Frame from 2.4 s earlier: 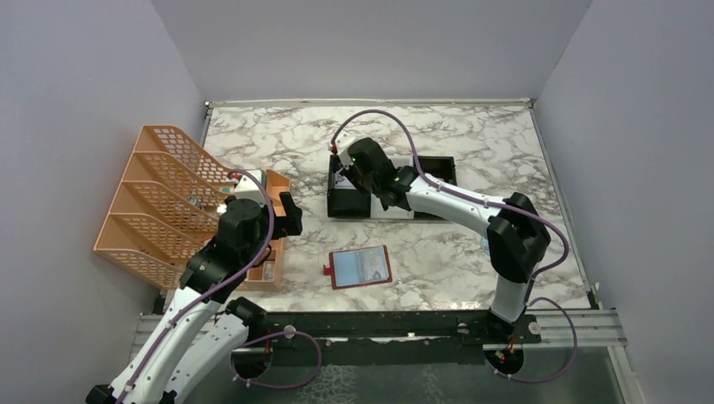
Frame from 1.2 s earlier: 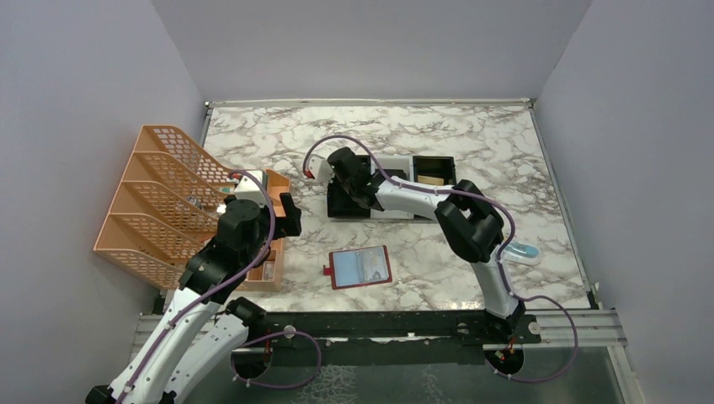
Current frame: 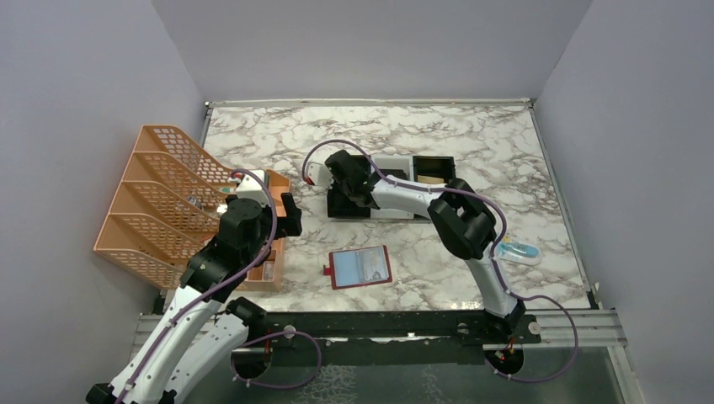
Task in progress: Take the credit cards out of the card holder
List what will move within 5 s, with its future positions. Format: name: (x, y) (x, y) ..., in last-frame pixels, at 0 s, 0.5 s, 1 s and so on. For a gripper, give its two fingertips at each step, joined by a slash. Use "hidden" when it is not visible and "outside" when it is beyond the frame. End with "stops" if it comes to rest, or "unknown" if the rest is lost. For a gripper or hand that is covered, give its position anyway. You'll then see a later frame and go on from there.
robot's left gripper: (266, 211)/(300, 210) (266, 211)/(301, 210) (267, 211)/(301, 211) (267, 211)/(302, 211) (287, 215)/(319, 216) (342, 243)/(366, 243) (351, 263)/(368, 261) (356, 263)/(369, 260) (356, 266)/(367, 264) stops
robot's right gripper: (350, 179)/(351, 177) (353, 182)/(355, 177) (351, 184)/(354, 177) (347, 179)/(352, 170) (375, 205)/(388, 199) (384, 257)/(391, 257) (379, 268)/(383, 268) stops

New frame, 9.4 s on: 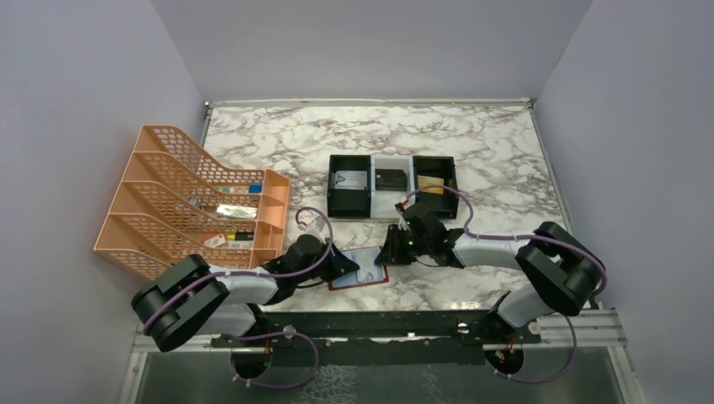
robot's left gripper: (359, 267)/(359, 267) (356, 266)/(356, 266) (355, 267)/(355, 267) (354, 268)/(356, 267) (352, 266)/(353, 265) (351, 266)/(352, 265) (344, 264)/(351, 259) (350, 259)/(357, 255) (358, 258)/(361, 256) (352, 261)/(352, 261) (348, 263)/(350, 262)

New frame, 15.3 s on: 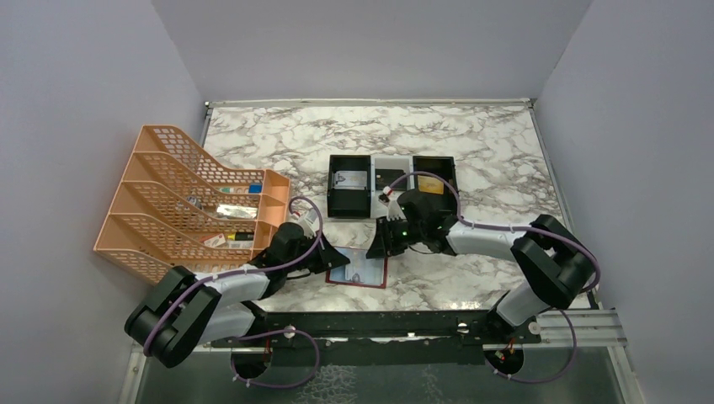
silver credit card: (356, 266) (355, 267) (354, 264) (350, 253) (349, 242) (361, 237) (363, 237) (368, 226) (375, 210) (365, 191) (348, 180)
robot's left gripper: (350, 261)/(350, 261) (349, 265)/(352, 264) (352, 268)/(352, 268) (346, 250)/(346, 250) (348, 246)/(348, 246) (358, 242)/(358, 242) (359, 242)/(359, 242) (348, 245)/(360, 244) (311, 224)/(338, 223) (285, 216)/(318, 216) (270, 212)/(304, 210)
robot's right gripper: (367, 257)/(370, 256) (364, 266)/(366, 266) (363, 264)/(365, 264) (374, 242)/(386, 240) (376, 238)/(385, 236) (367, 239)/(370, 238) (364, 239)/(364, 239) (368, 234)/(368, 234) (378, 212)/(378, 212) (364, 189)/(364, 189) (351, 176)/(351, 176)

